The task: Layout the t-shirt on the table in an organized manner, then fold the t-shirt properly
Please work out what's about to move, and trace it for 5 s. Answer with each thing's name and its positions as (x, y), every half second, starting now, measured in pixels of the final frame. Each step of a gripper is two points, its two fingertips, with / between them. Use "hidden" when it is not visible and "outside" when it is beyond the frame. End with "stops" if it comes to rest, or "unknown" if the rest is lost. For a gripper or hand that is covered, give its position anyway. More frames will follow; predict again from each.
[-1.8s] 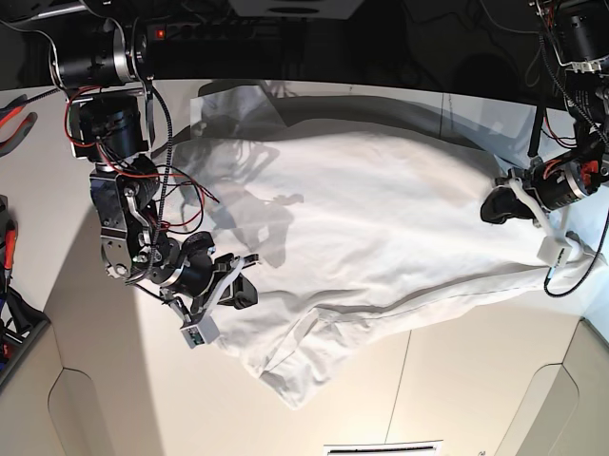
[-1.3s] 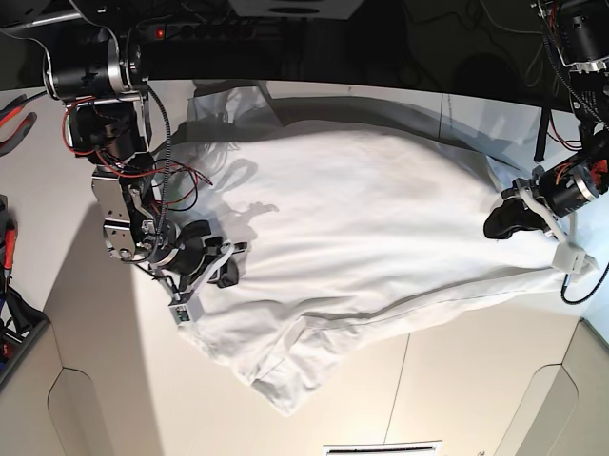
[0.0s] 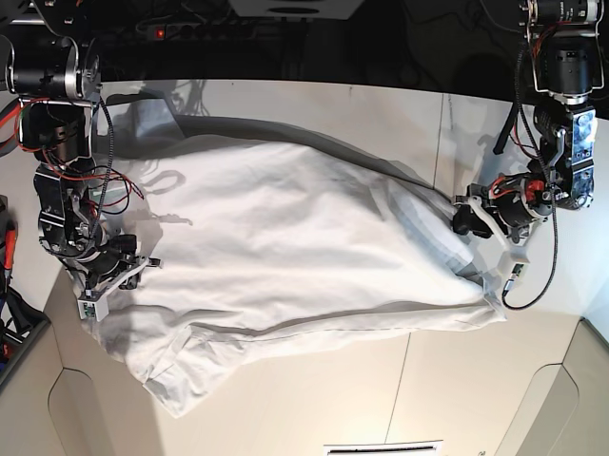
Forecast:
white t-shirt: (253, 237) (254, 237) (264, 237) (273, 233) (274, 229) (274, 228) (274, 228) (273, 228) (273, 229) stops
robot's left gripper: (480, 228)/(458, 224) (478, 220)/(477, 220) (513, 171)/(513, 171) (542, 141)/(541, 141) (557, 137)/(546, 140) (538, 211)/(521, 211) (499, 252)/(481, 257) (483, 250)/(467, 256) (475, 247)/(474, 247) (518, 218)/(517, 219) (539, 211)/(538, 211)
robot's right gripper: (131, 280)/(130, 280) (130, 279)/(130, 279) (127, 278)/(126, 278) (127, 278)/(127, 278) (127, 278)/(127, 278) (128, 308)/(115, 308) (227, 336)/(213, 338) (215, 272)/(207, 273) (206, 271)/(203, 271) (198, 271)/(195, 272) (198, 271)/(195, 271)

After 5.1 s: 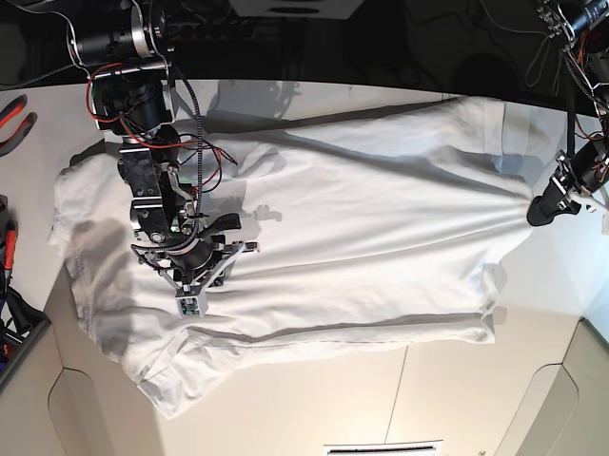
white t-shirt: (277, 232) (270, 232) (275, 238) (284, 246) (300, 252) (337, 249) (337, 249) (337, 249) (337, 249) (336, 248) (333, 242)
robot's left gripper: (540, 213)/(539, 214) (562, 225)/(556, 235) (513, 226)/(513, 226) (429, 191)/(428, 191) (487, 222)/(486, 221) (525, 250)/(524, 250) (533, 261)/(513, 258) stops
robot's right gripper: (198, 271)/(195, 271) (183, 340)/(165, 341) (146, 355)/(146, 355) (142, 244)/(142, 244) (195, 243)/(194, 243) (235, 299)/(234, 299) (194, 232)/(185, 233) (208, 118)/(193, 116) (214, 117)/(210, 115) (209, 126)/(208, 126) (196, 94)/(196, 94)

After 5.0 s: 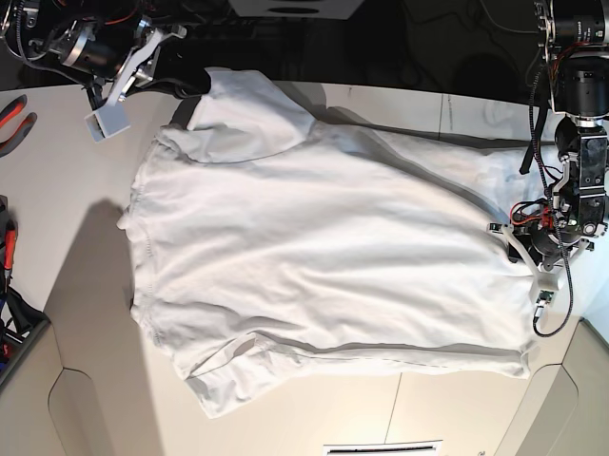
white t-shirt: (333, 242) (331, 236) (331, 236) (331, 236) (331, 236) (329, 234) (327, 233) (326, 233) (327, 233) (326, 229) (321, 219)
robot's left gripper: (532, 257)/(512, 254) (532, 257)/(512, 254) (532, 257)/(512, 254) (532, 256)/(512, 253) (532, 256)/(512, 253) (554, 262)/(536, 264) (592, 189)/(576, 198) (590, 137)/(575, 147) (578, 135)/(568, 149) (564, 146)/(563, 146) (578, 143)/(578, 144)
robot's right gripper: (196, 94)/(196, 94) (217, 56)/(198, 63) (168, 131)/(138, 139) (175, 149)/(150, 143) (180, 147)/(159, 138) (172, 141)/(170, 140) (164, 139)/(162, 138) (164, 139)/(162, 138) (164, 139)/(163, 138) (166, 137)/(164, 137) (116, 138)/(115, 137)

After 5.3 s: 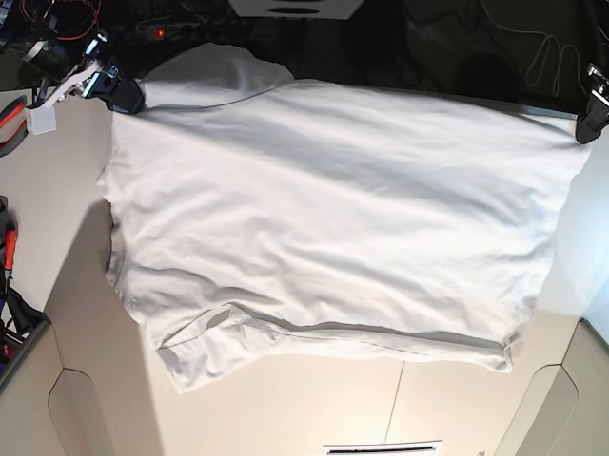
white t-shirt: (319, 213) (314, 210) (308, 237) (310, 245) (311, 252) (310, 255) (306, 255) stops
robot's left gripper: (586, 131)/(585, 132) (598, 134)/(598, 135) (565, 207)/(564, 208) (575, 226)/(575, 227) (575, 253)/(574, 254) (562, 248)/(562, 249) (565, 239)/(557, 244) stops
robot's right gripper: (125, 111)/(124, 111) (100, 130)/(99, 129) (126, 219)/(123, 219) (124, 231)/(122, 231) (126, 238)/(124, 237) (140, 252)/(138, 252) (118, 250)/(112, 248) (147, 232)/(121, 228) (126, 224)/(100, 222) (132, 154)/(115, 155) (134, 149)/(112, 148)

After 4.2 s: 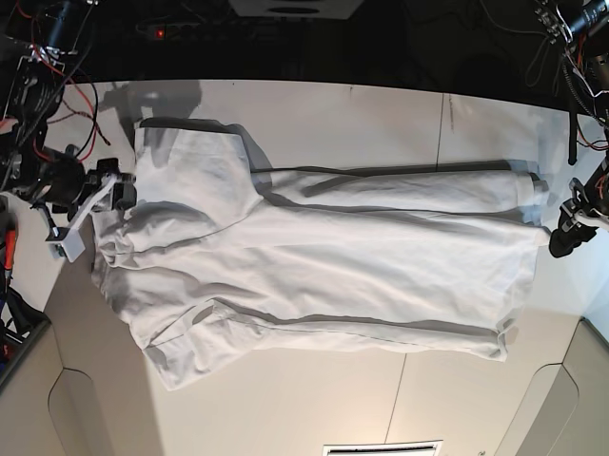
robot's right gripper: (125, 208)/(105, 207) (130, 127)/(112, 128) (132, 152)/(97, 147) (142, 159)/(110, 152) (149, 146)/(148, 146) (168, 224)/(168, 223) (207, 301)/(206, 301) (221, 354)/(200, 355) (128, 286)/(128, 286) (173, 216)/(173, 216) (261, 294)/(261, 294)

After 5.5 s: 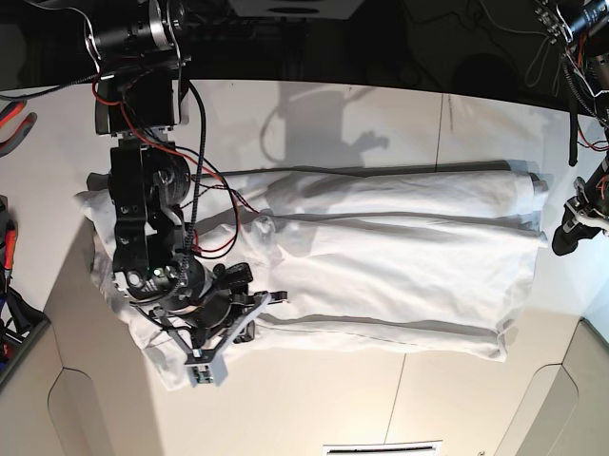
white t-shirt: (307, 263) (307, 263) (307, 263) (307, 264) (306, 264) (302, 247) (297, 230) (297, 230) (299, 225) (301, 216) (304, 208)
robot's left gripper: (562, 245)/(562, 246) (554, 217)/(554, 217) (488, 201)/(488, 201) (490, 202)/(489, 202) (490, 198)/(490, 198) (492, 171)/(492, 171) (494, 134)/(493, 133) (510, 205)/(510, 205) (508, 180)/(508, 180) (509, 146)/(509, 146) (521, 139)/(521, 139)
robot's right gripper: (240, 341)/(240, 341) (176, 255)/(176, 255) (158, 219)/(158, 219) (120, 226)/(120, 226) (93, 205)/(93, 205) (87, 174)/(87, 174) (88, 162)/(88, 162) (90, 161)/(90, 161) (90, 162)/(90, 162) (89, 158)/(89, 158) (90, 149)/(89, 149)

